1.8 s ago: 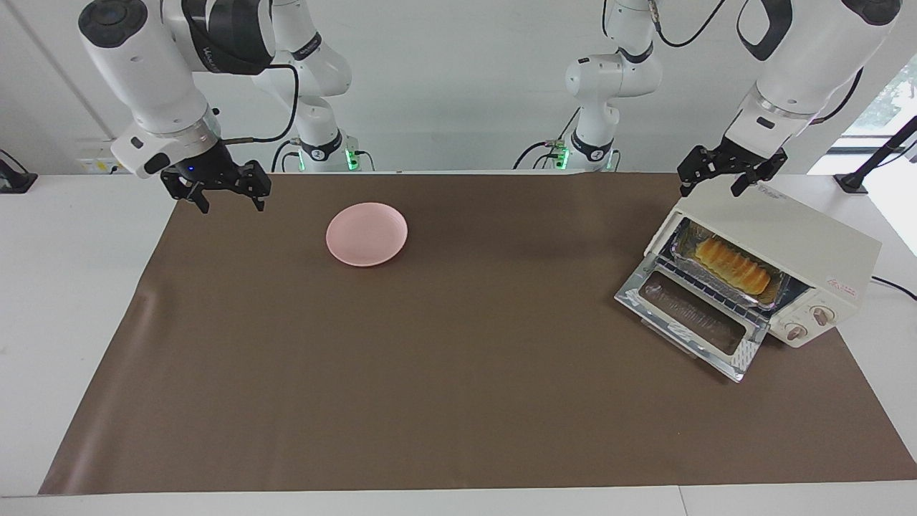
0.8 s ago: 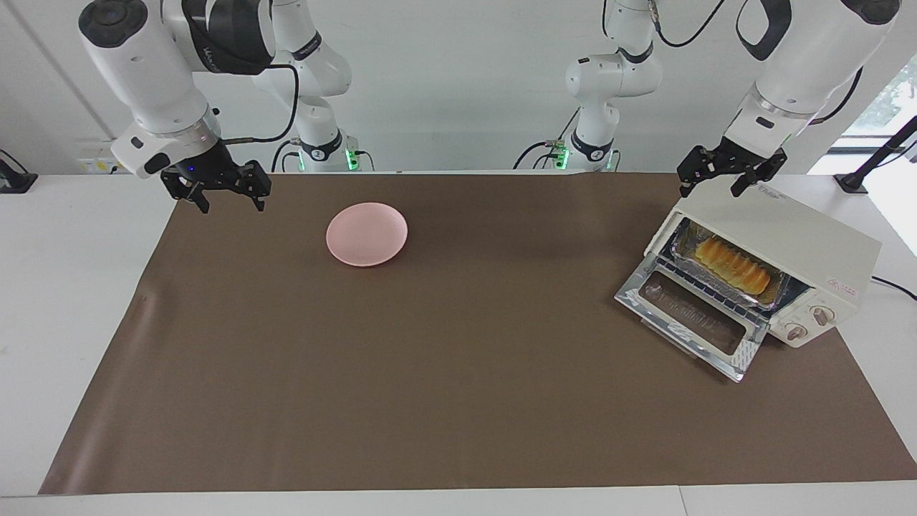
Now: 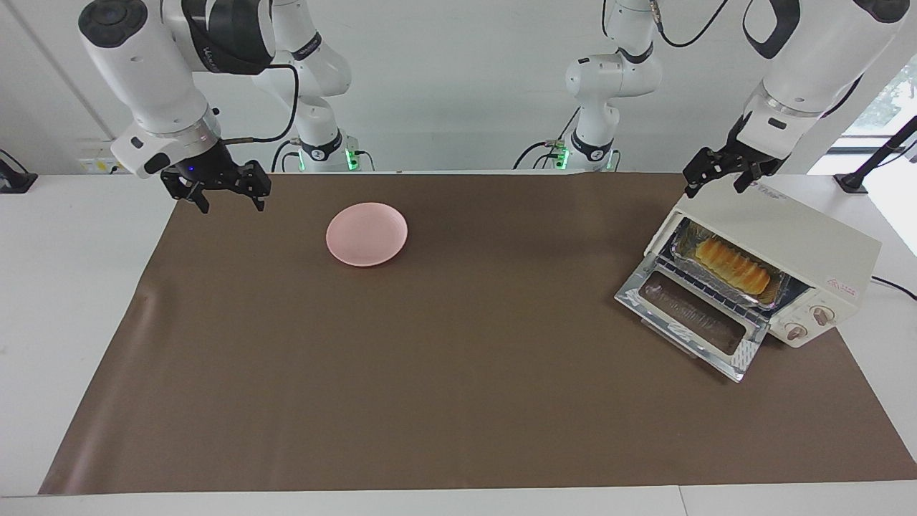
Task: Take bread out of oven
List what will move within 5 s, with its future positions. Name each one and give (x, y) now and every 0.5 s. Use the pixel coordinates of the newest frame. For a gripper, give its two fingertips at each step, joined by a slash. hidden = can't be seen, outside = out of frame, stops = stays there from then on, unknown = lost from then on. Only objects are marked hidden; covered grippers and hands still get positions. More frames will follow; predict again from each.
golden bread loaf: (732, 265) (732, 265) (732, 265) (732, 265) (732, 265) (732, 265) (730, 272) (697, 308) (604, 317) (524, 306) (510, 313)
foil tray: (728, 267) (728, 267) (728, 267) (728, 267) (728, 267) (728, 267) (725, 272) (691, 300) (604, 309) (526, 296) (510, 304)
robot's left gripper: (696, 201)/(740, 192) (697, 270)/(730, 243) (703, 299)/(728, 265) (695, 300)/(720, 268) (692, 300)/(716, 269) (694, 302)/(715, 275) (705, 292)/(706, 290) (663, 310)/(664, 310) (572, 311)/(573, 311) (490, 293)/(491, 293) (478, 301)/(478, 301)

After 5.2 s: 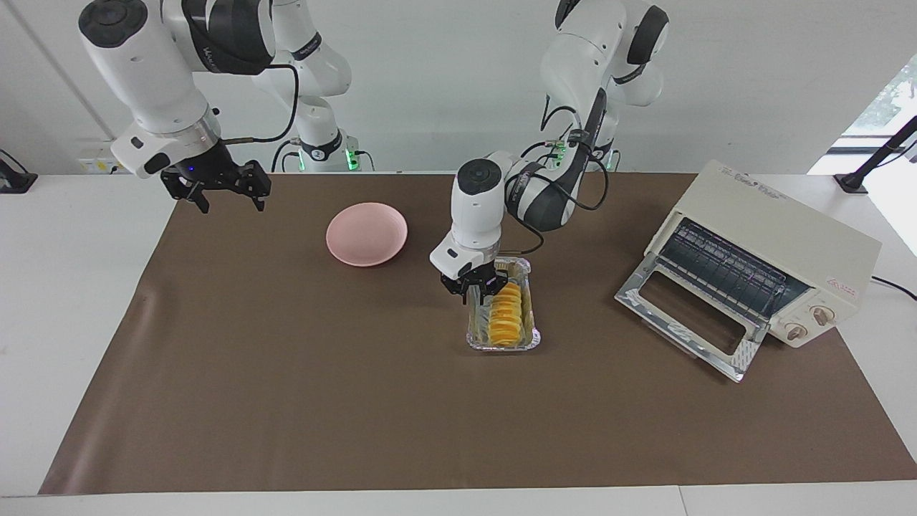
golden bread loaf: (506, 314) (506, 314) (506, 314) (506, 314) (506, 314) (506, 314) (506, 314) (506, 314) (504, 313) (488, 318) (437, 330)
foil tray: (502, 304) (502, 304) (502, 304) (502, 304) (502, 304) (502, 304) (502, 304) (502, 304) (501, 303) (487, 310) (435, 321)
robot's left gripper: (465, 301)/(480, 301) (501, 309)/(543, 302) (627, 294)/(666, 278) (688, 218)/(734, 210) (689, 206)/(734, 199) (691, 205)/(737, 197) (695, 203)/(741, 197) (690, 201)/(737, 196) stops
robot's right gripper: (208, 208)/(260, 207) (208, 208)/(260, 207) (208, 208)/(260, 207) (219, 207)/(270, 204) (322, 233)/(369, 228) (427, 269)/(469, 266) (444, 286)/(485, 286) (444, 293)/(484, 293) (454, 297)/(478, 298) (462, 298)/(463, 298) (374, 319)/(375, 319)

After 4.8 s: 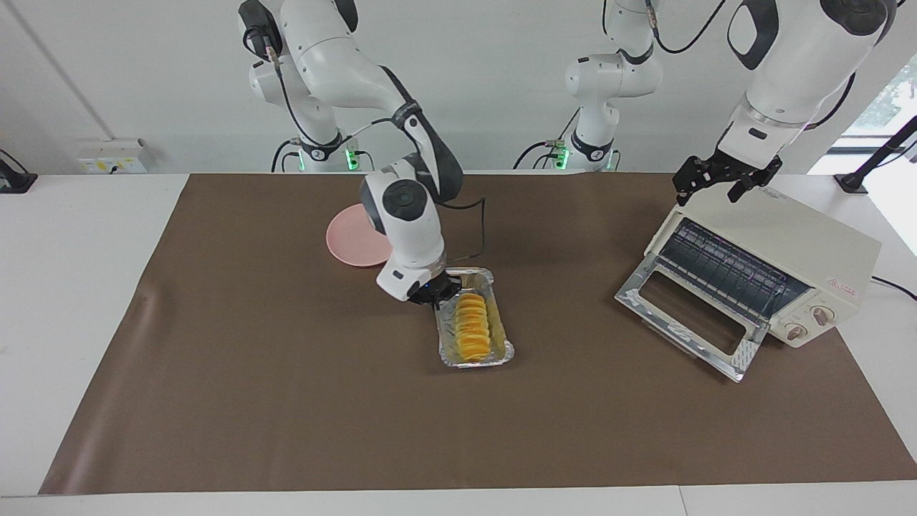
golden bread loaf: (471, 327) (392, 333) (365, 335) (365, 335) (365, 335) (365, 336) (364, 336) (349, 312) (332, 274) (324, 221) (357, 240)
foil tray: (471, 318) (386, 325) (356, 327) stops
robot's right gripper: (429, 309)/(430, 309) (331, 319)/(332, 319) (319, 315)/(338, 311) (344, 307)/(386, 300) (341, 322)/(381, 317) (348, 325)/(378, 321) (350, 326)/(376, 324) (356, 323)/(360, 323) (325, 256)/(329, 255) (326, 202)/(330, 202) (354, 227)/(357, 227)

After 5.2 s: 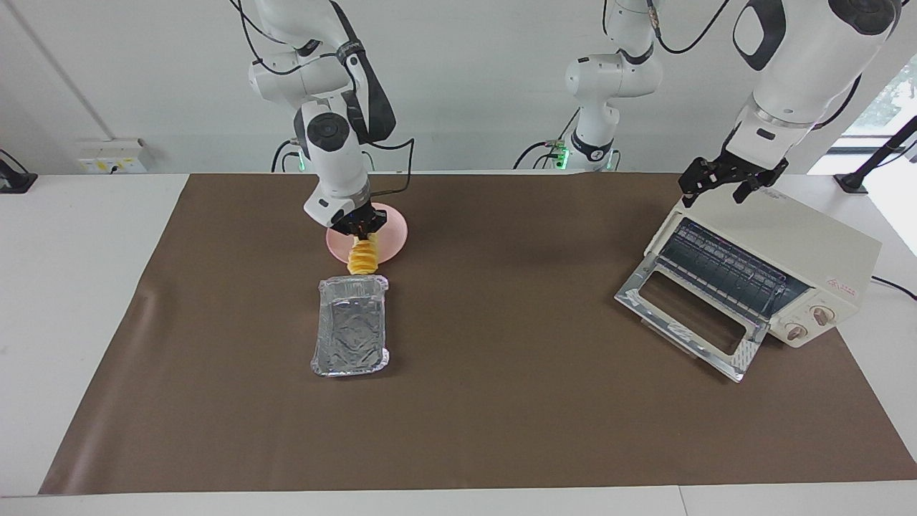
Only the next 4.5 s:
golden bread loaf: (364, 251) (371, 245) (376, 239) (369, 231) (364, 232) stops
robot's right gripper: (361, 239)/(364, 239) (369, 237)/(372, 236) (374, 229)/(377, 229) (369, 217)/(371, 216) (355, 221)/(358, 221) (348, 222)/(370, 219) (298, 209)/(341, 208) (225, 196)/(278, 195) (229, 200)/(281, 199) (222, 198)/(273, 201)

